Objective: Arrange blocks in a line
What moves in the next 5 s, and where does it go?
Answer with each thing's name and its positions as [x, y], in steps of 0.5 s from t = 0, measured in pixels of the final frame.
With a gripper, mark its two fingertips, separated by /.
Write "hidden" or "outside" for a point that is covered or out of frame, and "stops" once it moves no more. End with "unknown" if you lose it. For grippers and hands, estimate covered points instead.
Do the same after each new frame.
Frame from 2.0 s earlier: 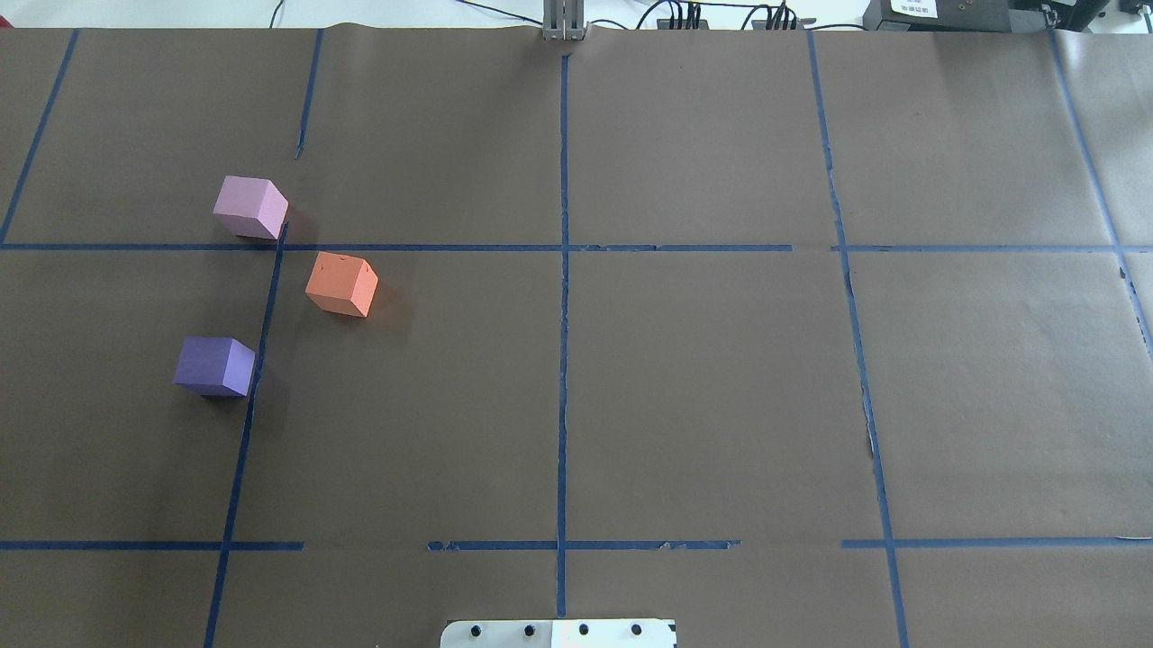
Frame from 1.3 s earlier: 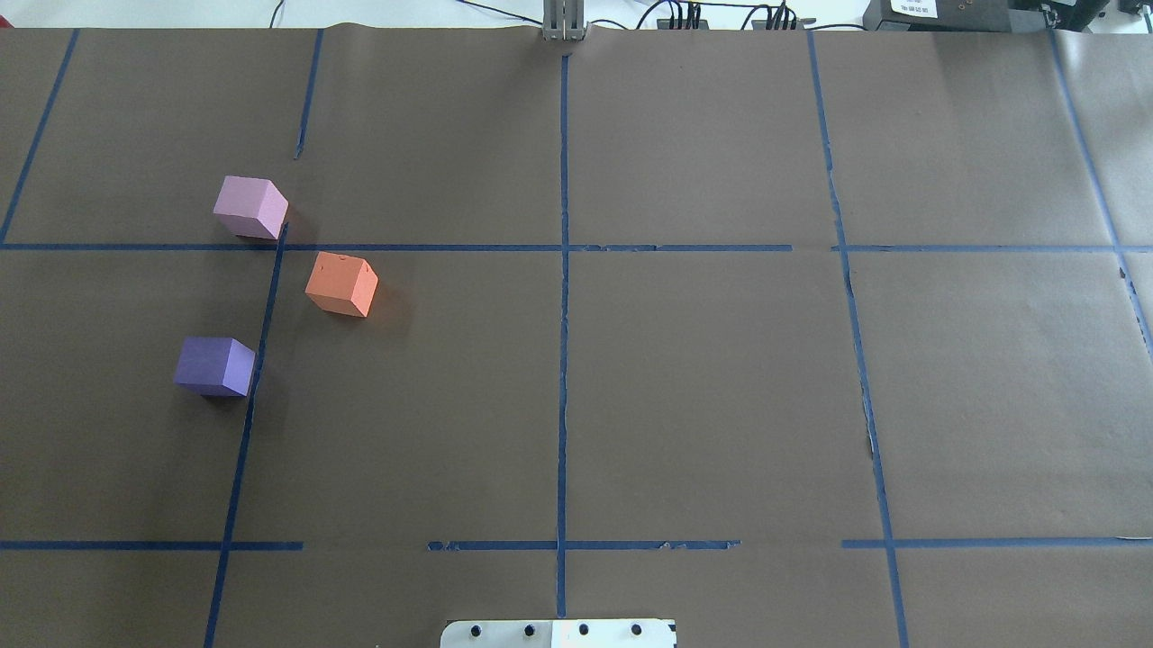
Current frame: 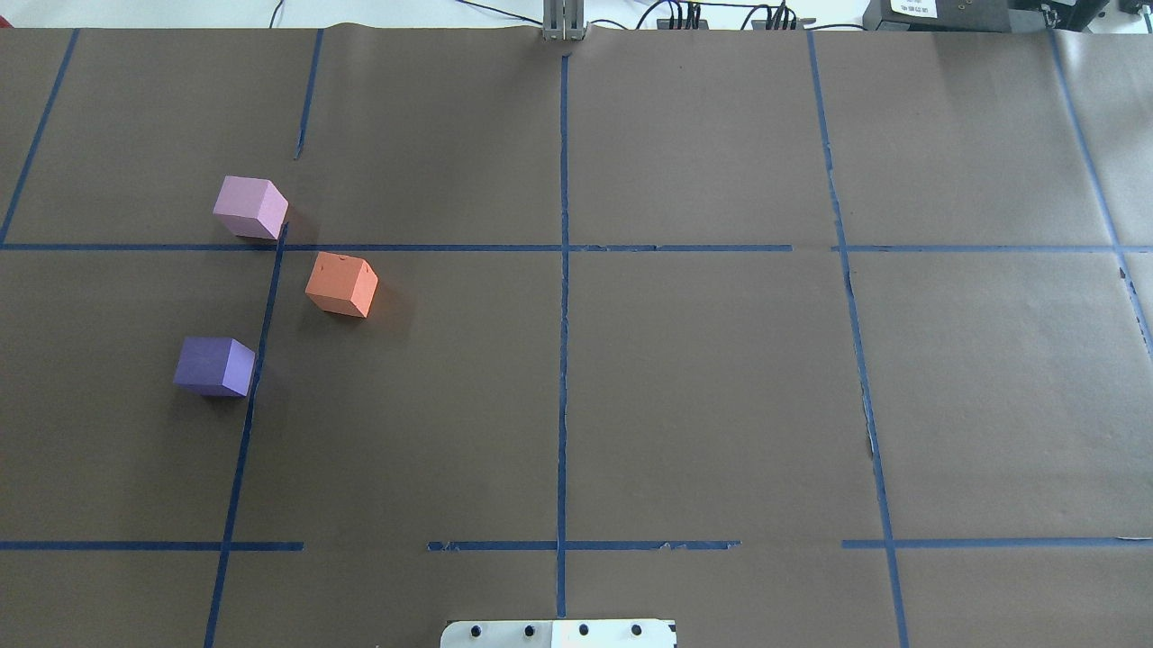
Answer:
orange block: [342, 284] [342, 284] [342, 284] [342, 284] [342, 284] [342, 284] [342, 284] [342, 284] [342, 284] [337, 266] [285, 261]
robot's left gripper: outside [95, 187]/[164, 196] [230, 235]/[294, 248] [276, 250]/[339, 264] [294, 269]/[356, 281] [296, 275]/[358, 286] [301, 275]/[361, 287] [312, 281]/[371, 291] [317, 288]/[370, 297] [322, 279]/[360, 285] [264, 240]/[303, 246]

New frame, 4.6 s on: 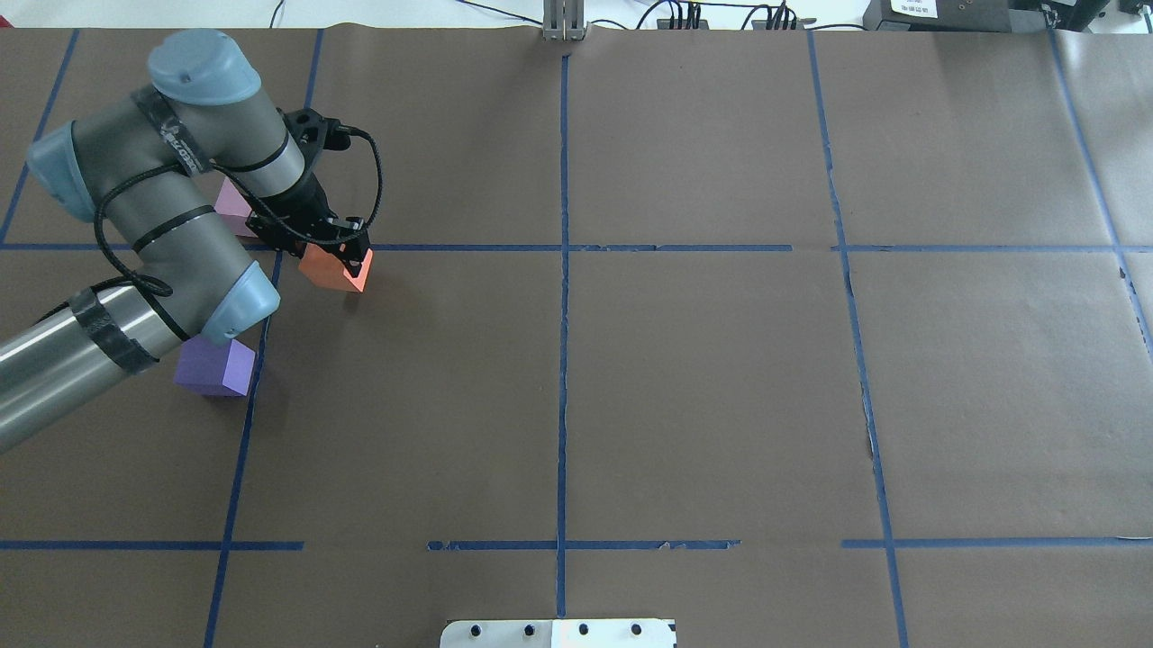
orange block: [335, 261] [269, 261] [223, 262] [222, 265] [223, 270] [221, 274] [225, 277] stops
robot's left gripper: [315, 266]/[353, 272] [245, 243]/[285, 250] [197, 270]/[236, 277] [197, 273]/[236, 279] [204, 274]/[241, 280] [201, 280]/[239, 285] [206, 283]/[243, 288] [208, 286]/[244, 291] [209, 289]/[247, 293] [199, 285]/[254, 291] [194, 273]/[253, 280]

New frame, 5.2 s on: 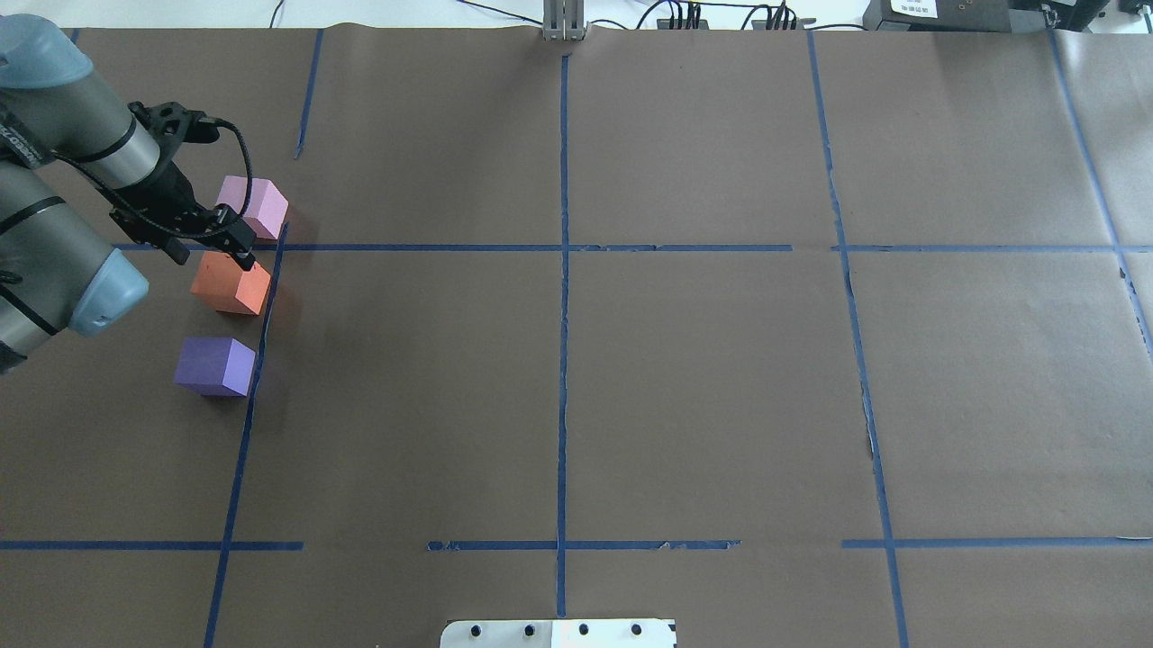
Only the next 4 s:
robot's left gripper: [187, 260]/[248, 267] [124, 228]/[189, 232] outside/[71, 224] outside outside outside outside outside outside

